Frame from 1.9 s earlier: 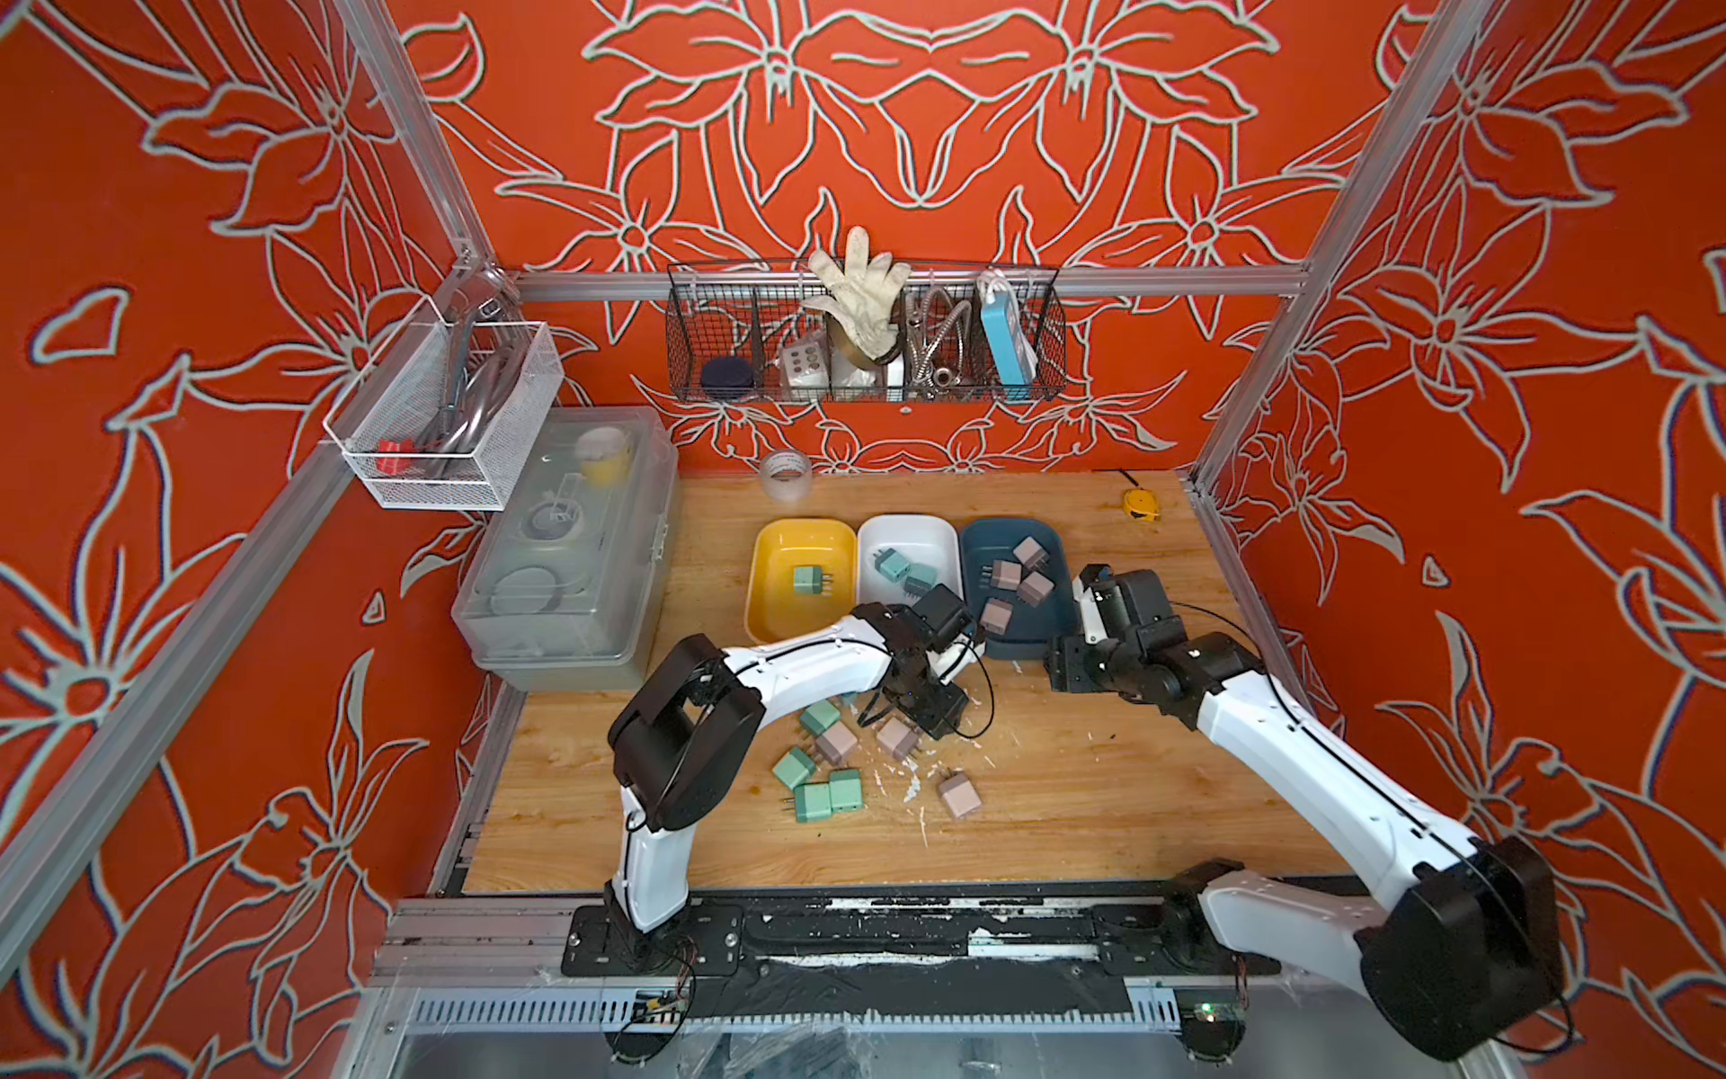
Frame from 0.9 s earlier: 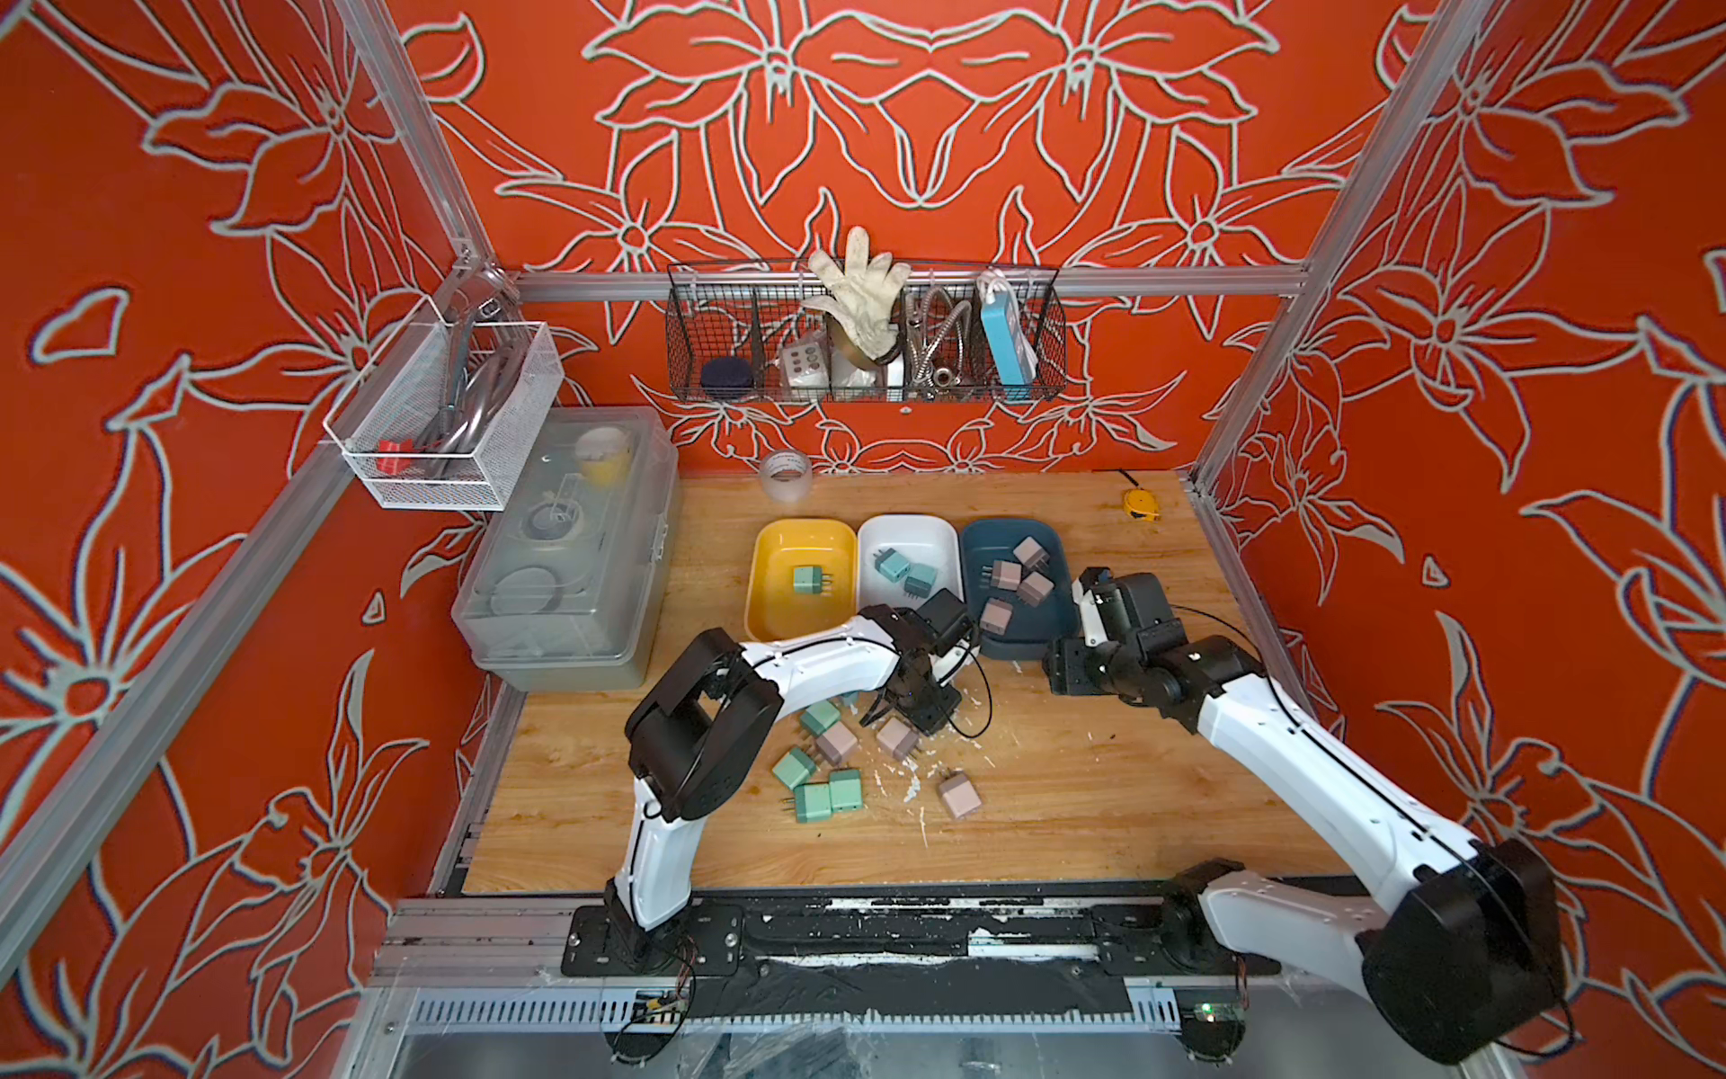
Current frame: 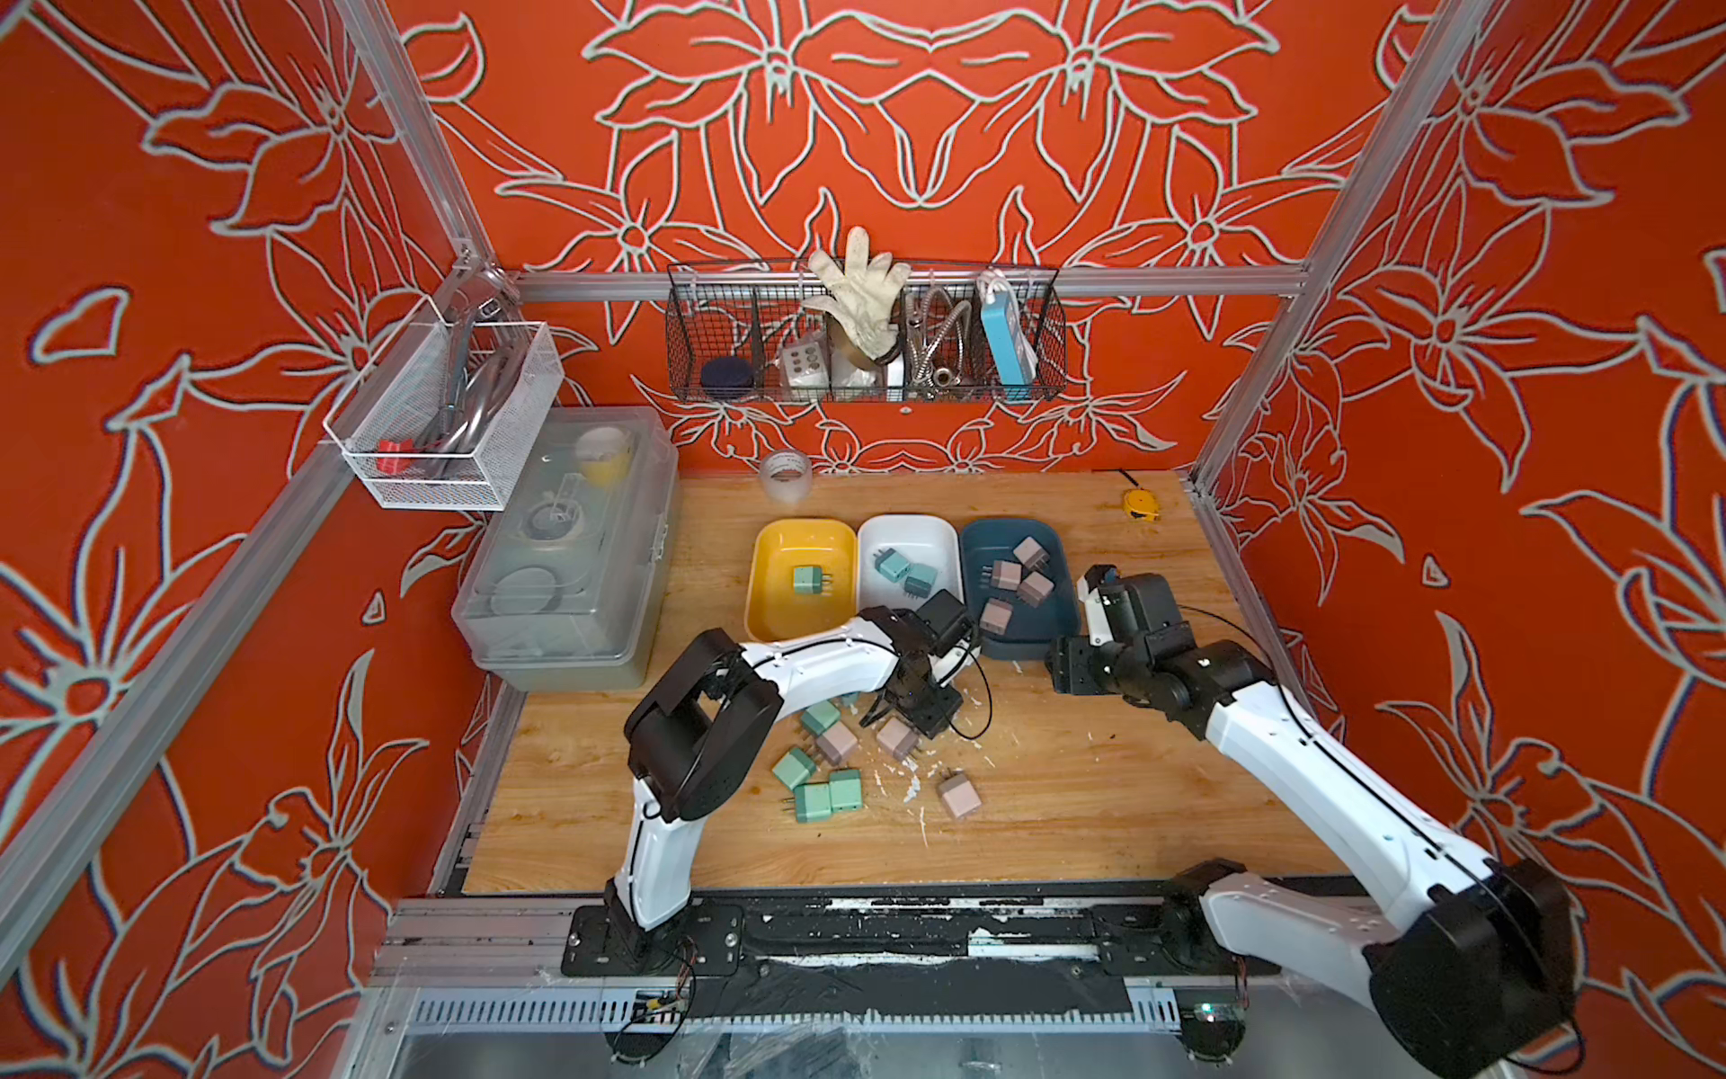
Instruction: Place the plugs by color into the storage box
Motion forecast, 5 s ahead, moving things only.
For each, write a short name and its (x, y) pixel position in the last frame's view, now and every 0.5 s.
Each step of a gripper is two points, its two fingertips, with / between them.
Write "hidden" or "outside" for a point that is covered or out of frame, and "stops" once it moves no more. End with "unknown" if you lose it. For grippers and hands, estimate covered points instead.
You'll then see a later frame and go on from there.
robot's left gripper: (922, 706)/(947, 727) (923, 712)/(942, 728) (939, 675)/(959, 693) (911, 605)/(931, 619) (897, 591)/(924, 609) (895, 586)/(923, 604) (884, 583)/(913, 602) (852, 615)/(882, 636) (809, 694)/(838, 718) (803, 719)/(830, 745) (796, 730)/(825, 753)
robot's right gripper: (1048, 659)/(1096, 658) (1047, 663)/(1096, 662) (1054, 658)/(1103, 657) (1057, 658)/(1107, 655) (1056, 663)/(1106, 660) (1054, 665)/(1102, 661) (1045, 669)/(1092, 667) (1028, 676)/(1071, 679) (987, 743)/(1028, 740) (994, 737)/(1038, 730) (1023, 756)/(1065, 748)

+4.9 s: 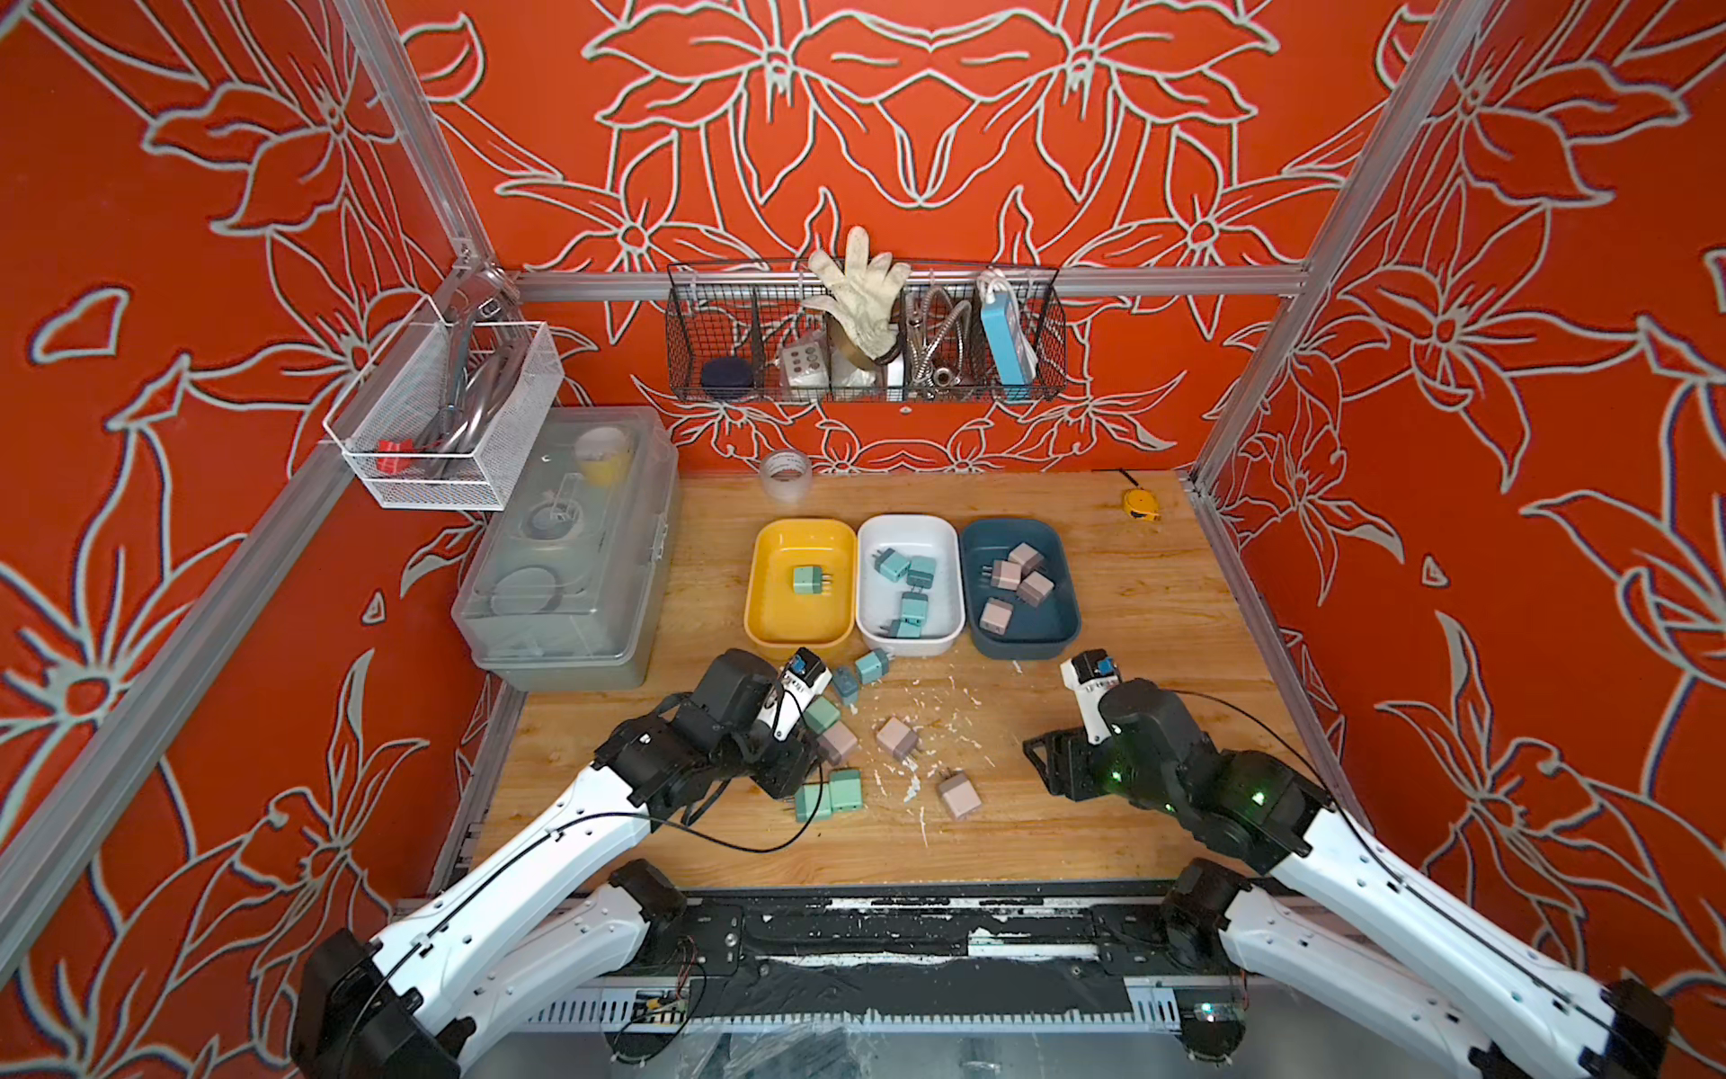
robot's left gripper: (797, 733)/(825, 756) (793, 721)/(824, 743) (801, 727)/(833, 744) (803, 734)/(835, 750) (797, 731)/(829, 747) (774, 705)/(809, 721) (776, 698)/(811, 714) (782, 699)/(816, 715) (789, 704)/(822, 719) (802, 689)/(834, 697) (826, 673)/(856, 679)
robot's right gripper: (1025, 746)/(1068, 738) (1005, 783)/(1046, 774) (986, 790)/(1026, 781) (972, 804)/(1010, 790) (957, 810)/(994, 791) (965, 790)/(986, 778) (948, 797)/(988, 772) (954, 795)/(979, 777) (951, 781)/(975, 762) (975, 695)/(1003, 681) (1026, 610)/(1055, 606)

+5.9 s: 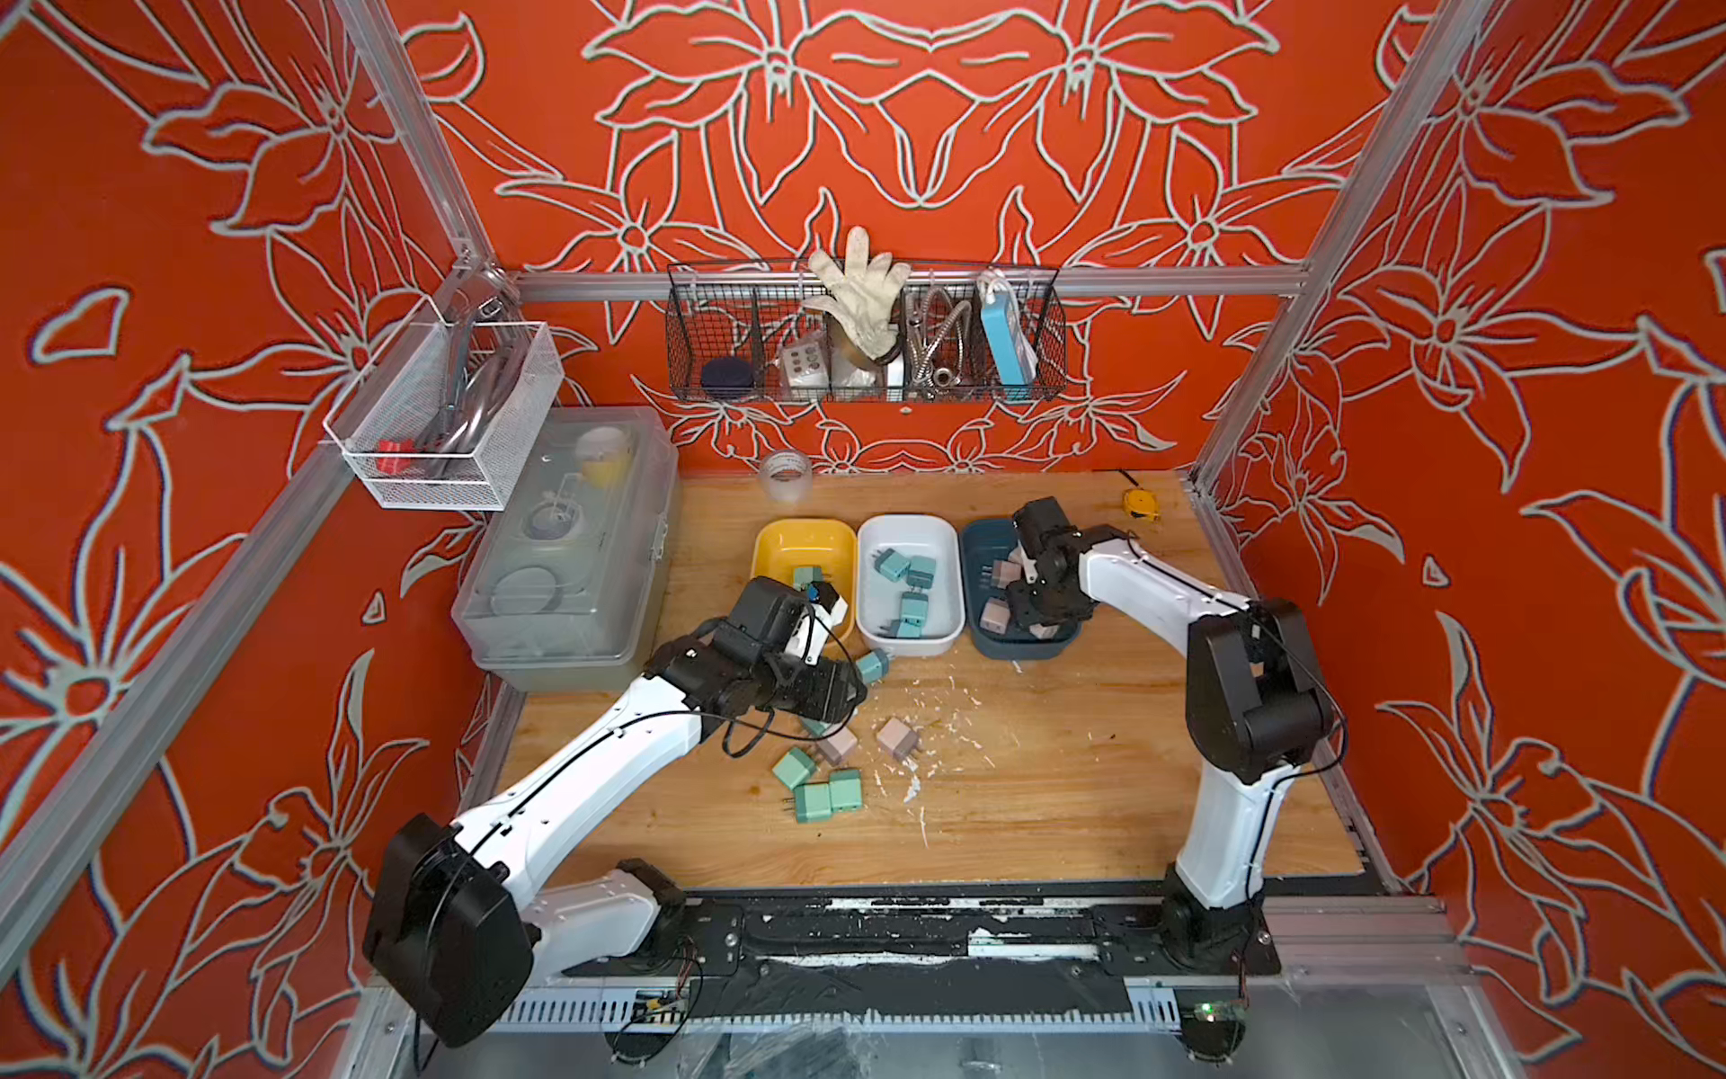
robot's left gripper: (833, 687)/(865, 695) (832, 692)/(865, 700) (822, 710)/(856, 715) (792, 721)/(828, 723) (785, 712)/(820, 711) (776, 712)/(813, 715) (777, 717)/(813, 722) (778, 717)/(813, 723) (779, 718)/(814, 724) (786, 718)/(819, 724) (815, 708)/(847, 711)
robot's right gripper: (1020, 619)/(1060, 612) (1016, 604)/(1058, 599) (988, 633)/(1029, 627) (950, 658)/(988, 647) (903, 712)/(937, 694) (886, 752)/(918, 726) (883, 751)/(911, 727) (886, 745)/(907, 726) (888, 746)/(909, 726) (895, 728)/(916, 708) (976, 587)/(1003, 578)

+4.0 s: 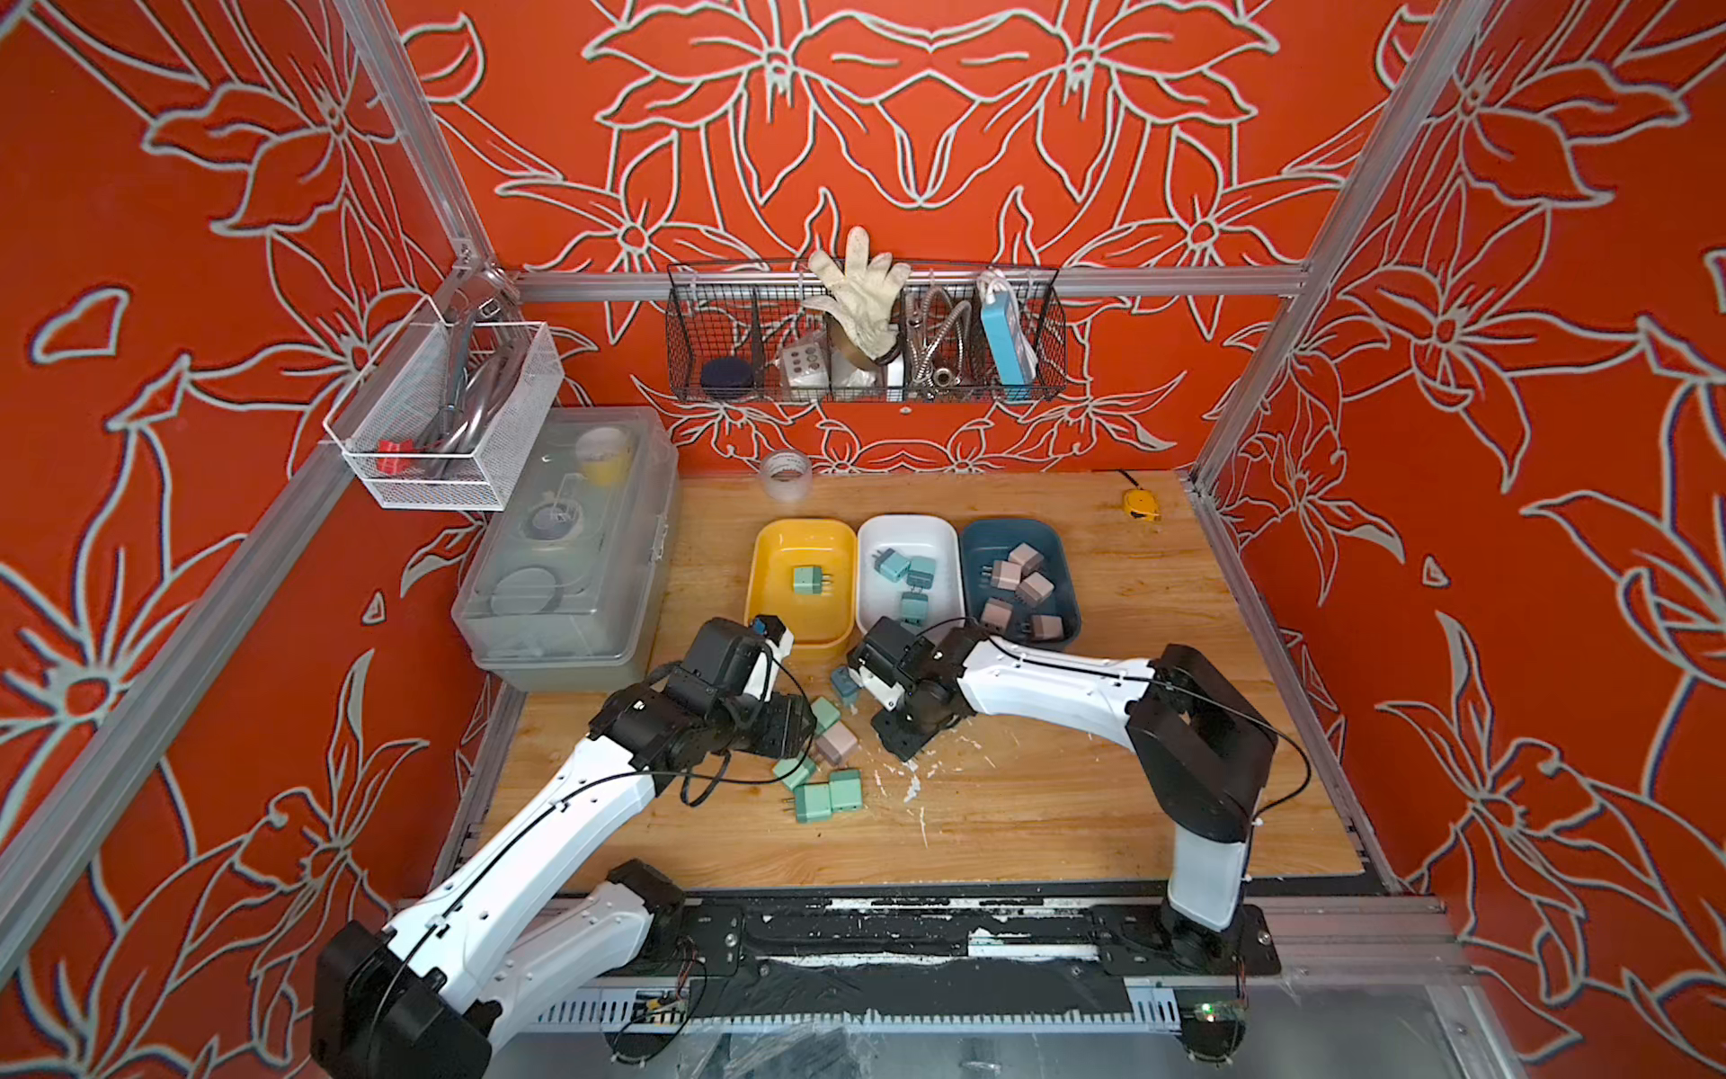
robot's left gripper: (779, 718)/(814, 724) (786, 718)/(819, 724) (815, 708)/(847, 711) (843, 683)/(872, 686) (841, 682)/(871, 686) (837, 681)/(868, 686) (824, 694)/(858, 700) (765, 714)/(804, 715) (752, 733)/(791, 734) stops
robot's right gripper: (888, 746)/(909, 726) (895, 728)/(916, 708) (976, 587)/(1003, 578) (986, 542)/(1011, 538) (975, 553)/(1011, 545) (988, 570)/(1023, 565) (954, 610)/(987, 604) (875, 696)/(907, 678) (832, 765)/(864, 738) (821, 754)/(853, 726) (829, 750)/(853, 728)

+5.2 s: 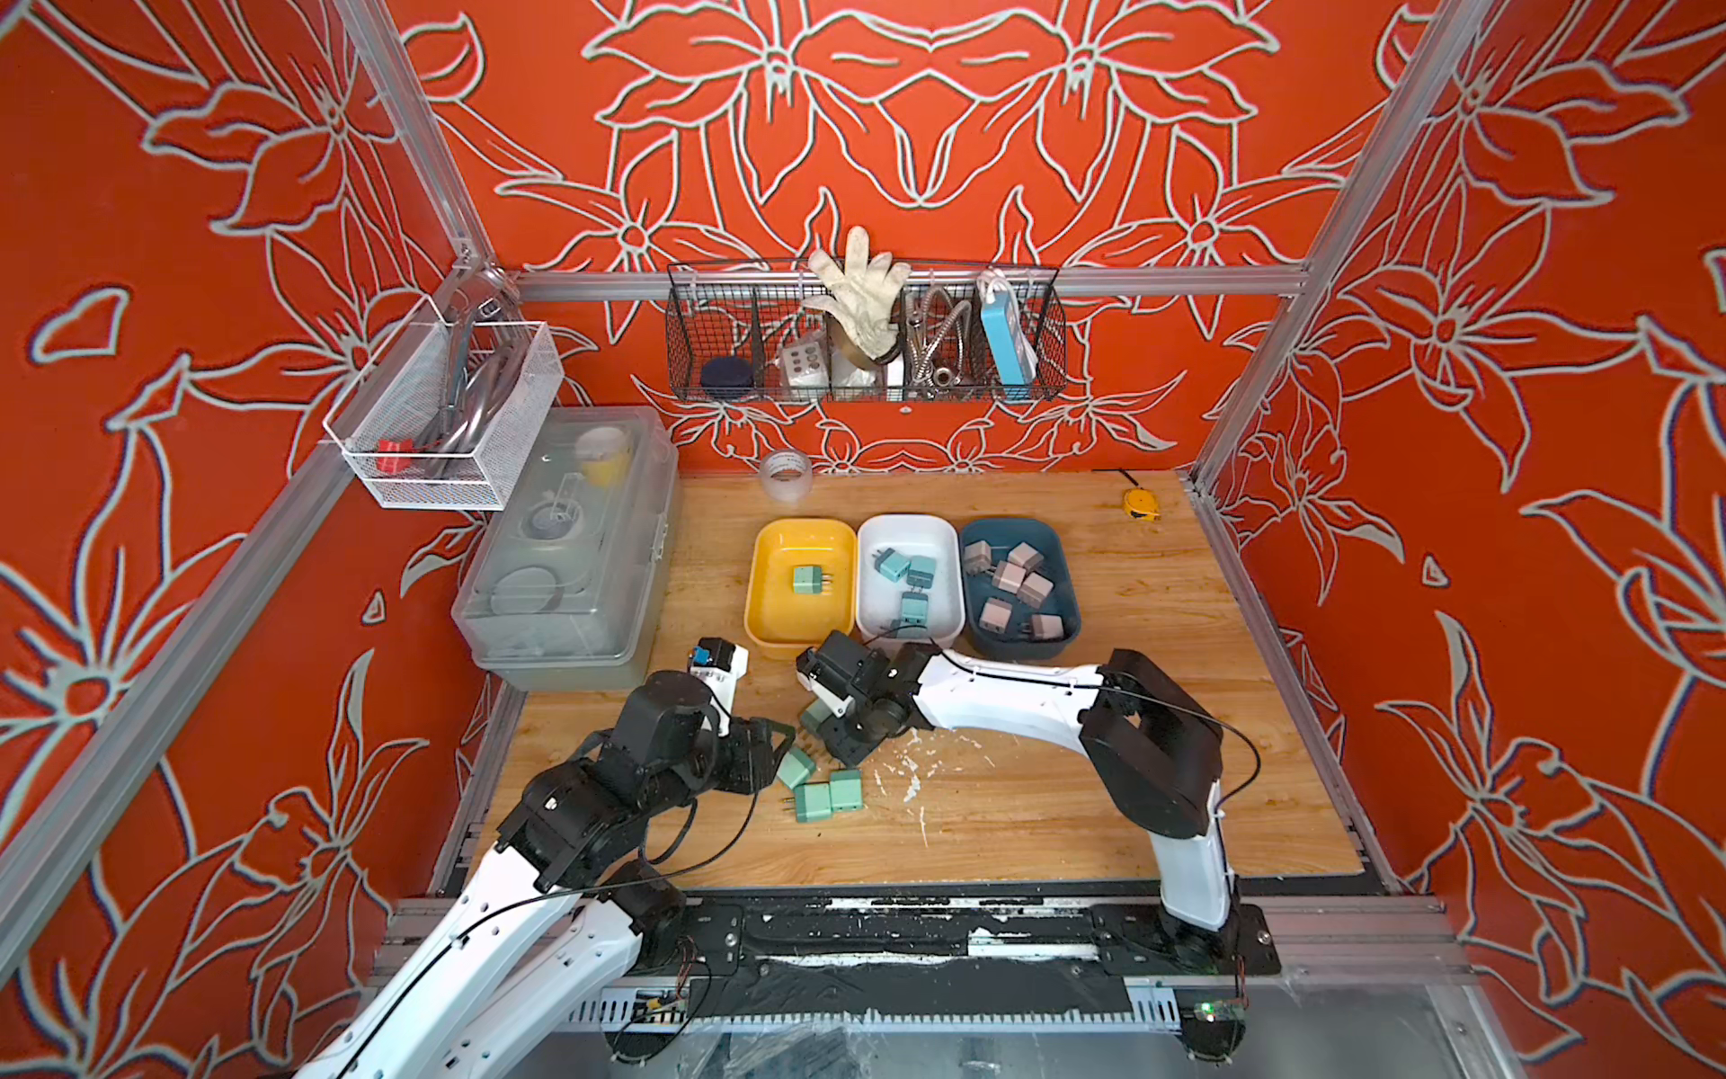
robot's left gripper: (759, 731)/(794, 734) (761, 733)/(796, 736) (785, 727)/(818, 730) (817, 714)/(849, 716) (860, 641)/(891, 648) (858, 644)/(888, 652) (856, 645)/(886, 653) (849, 647)/(880, 655) (845, 642)/(876, 651) (814, 703)/(845, 707) (832, 771)/(867, 780)
robot's right gripper: (831, 750)/(855, 728) (843, 710)/(867, 689) (974, 626)/(1004, 617) (1017, 619)/(1048, 615) (1022, 607)/(1053, 604) (1015, 604)/(1046, 601) (983, 576)/(1012, 574) (974, 593)/(1013, 589) (987, 585)/(1030, 579) (965, 693)/(1001, 676) (976, 682)/(1015, 662)

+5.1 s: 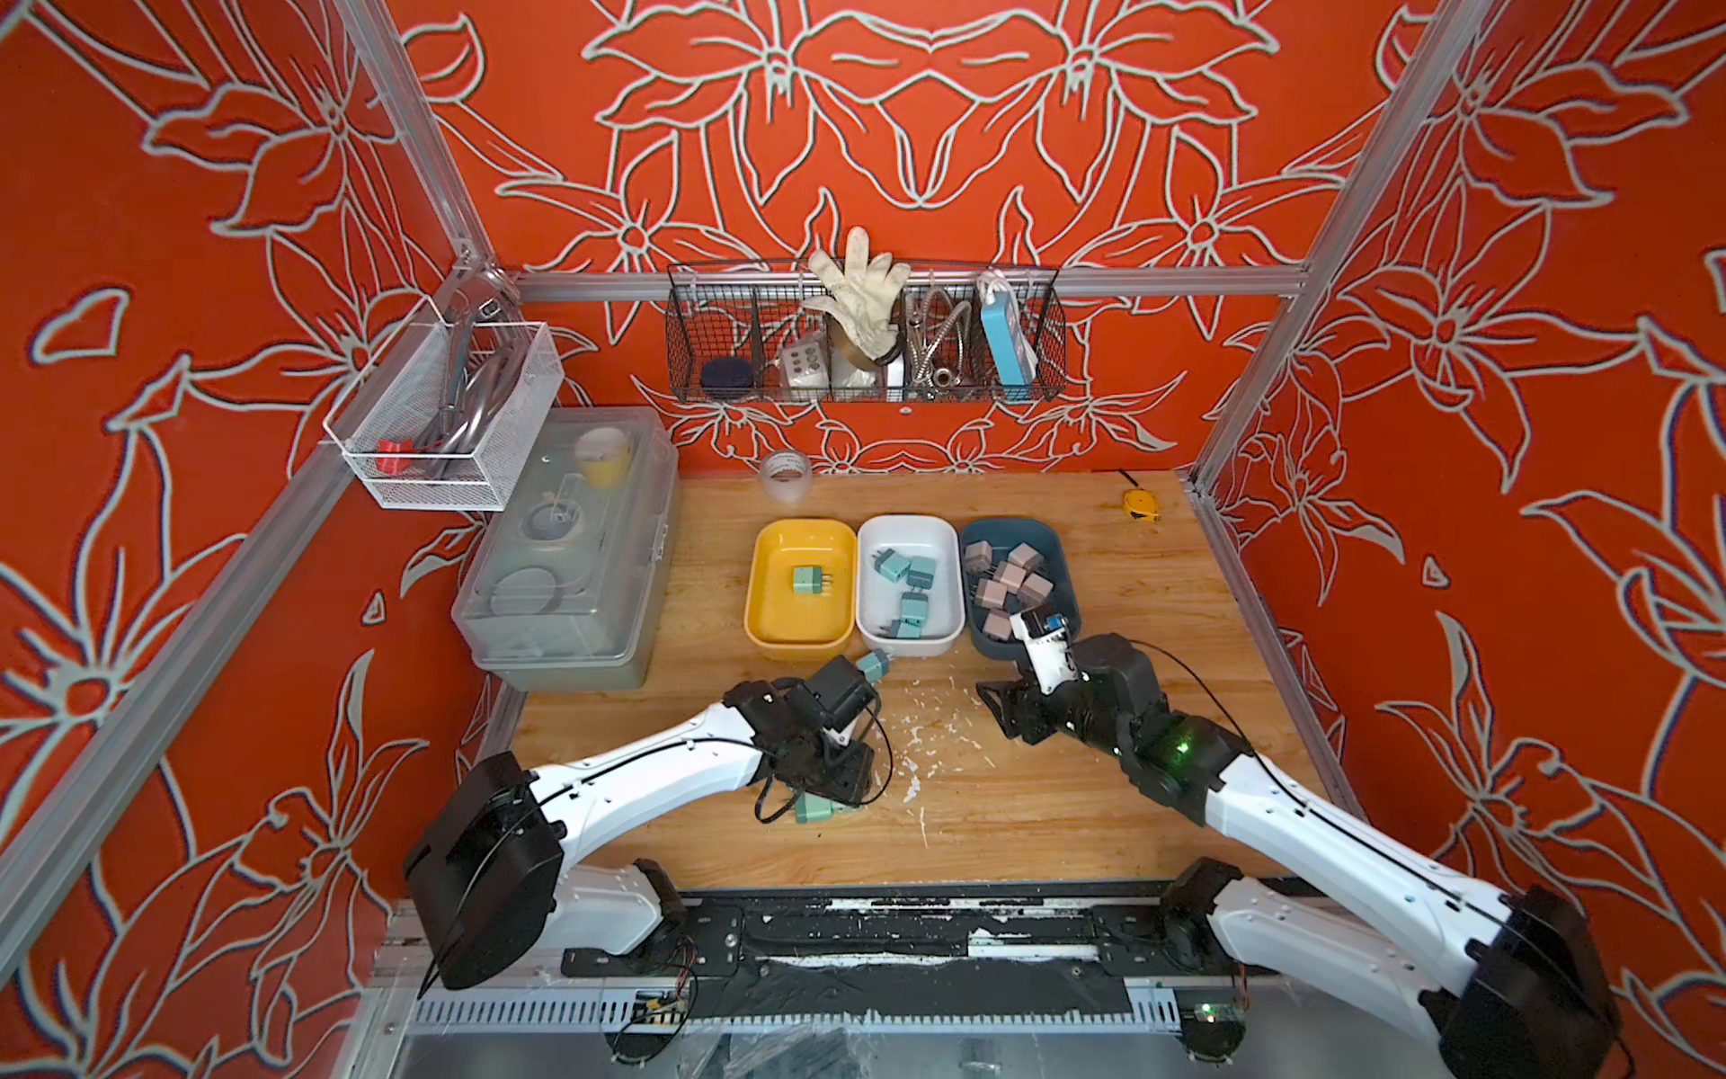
robot's left gripper: (832, 777)/(868, 788) (834, 790)/(871, 804) (845, 791)/(871, 802) (857, 718)/(884, 731) (797, 622)/(825, 628) (801, 615)/(826, 618) (792, 619)/(815, 622) (787, 622)/(821, 625) (787, 617)/(821, 621) (774, 603)/(812, 607) (740, 678)/(780, 684)
robot's right gripper: (977, 687)/(1016, 667) (985, 689)/(1026, 669) (983, 688)/(1025, 668) (979, 675)/(1022, 659) (954, 646)/(996, 635) (943, 651)/(984, 639) (941, 656)/(981, 643) (942, 657)/(983, 644) (942, 658)/(983, 646) (933, 664)/(972, 651) (914, 671)/(952, 656)

